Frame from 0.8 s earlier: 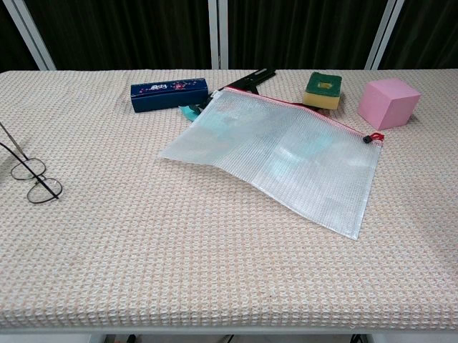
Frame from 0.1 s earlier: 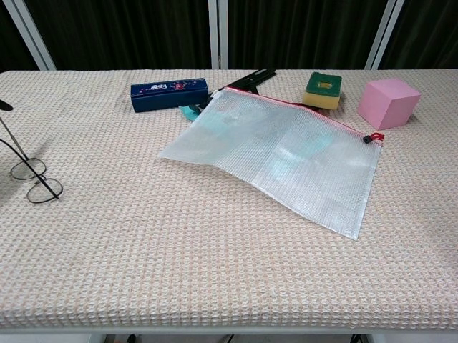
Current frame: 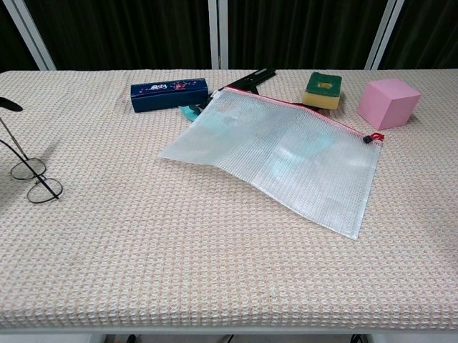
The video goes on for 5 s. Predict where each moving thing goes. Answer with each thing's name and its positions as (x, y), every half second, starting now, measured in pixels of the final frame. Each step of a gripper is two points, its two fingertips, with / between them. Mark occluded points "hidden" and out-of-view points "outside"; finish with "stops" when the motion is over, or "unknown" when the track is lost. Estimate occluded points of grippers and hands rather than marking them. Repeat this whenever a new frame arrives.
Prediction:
round black-framed eyeglasses: (31, 172) (34, 179) stops
left gripper: (22, 109)/(22, 109) (28, 132)/(28, 132) outside (13, 95)/(13, 95) (16, 121)/(16, 121) (16, 146)/(16, 146) (16, 145)/(16, 145) outside outside (3, 152)/(3, 152) (9, 160)/(9, 160)

